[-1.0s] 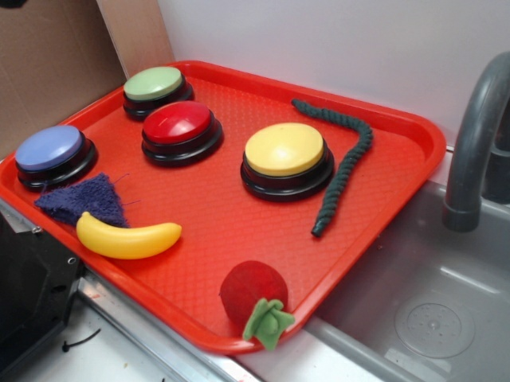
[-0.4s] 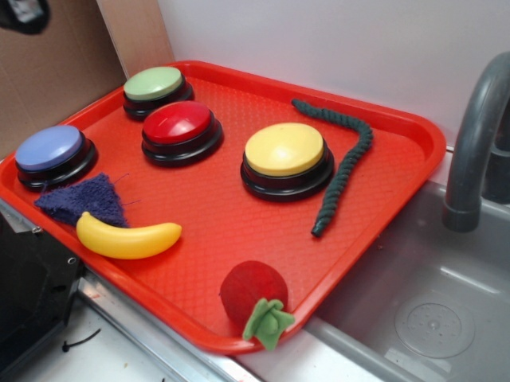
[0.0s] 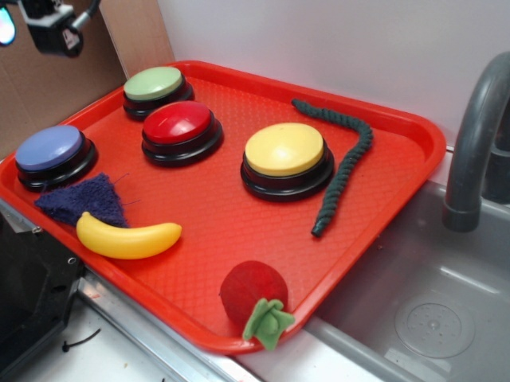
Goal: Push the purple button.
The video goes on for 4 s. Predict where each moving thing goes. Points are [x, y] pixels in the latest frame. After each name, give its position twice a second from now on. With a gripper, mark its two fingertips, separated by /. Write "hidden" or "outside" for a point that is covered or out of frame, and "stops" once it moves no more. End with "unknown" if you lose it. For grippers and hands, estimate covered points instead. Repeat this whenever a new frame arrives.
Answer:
robot's right gripper: [9, 40]/[65, 49] outside/[41, 110] outside/[42, 135] [51, 126]/[93, 138] [61, 125]/[100, 138] [25, 109]/[67, 121] [36, 133]/[75, 147] [45, 128]/[84, 144] [38, 85]/[79, 96]

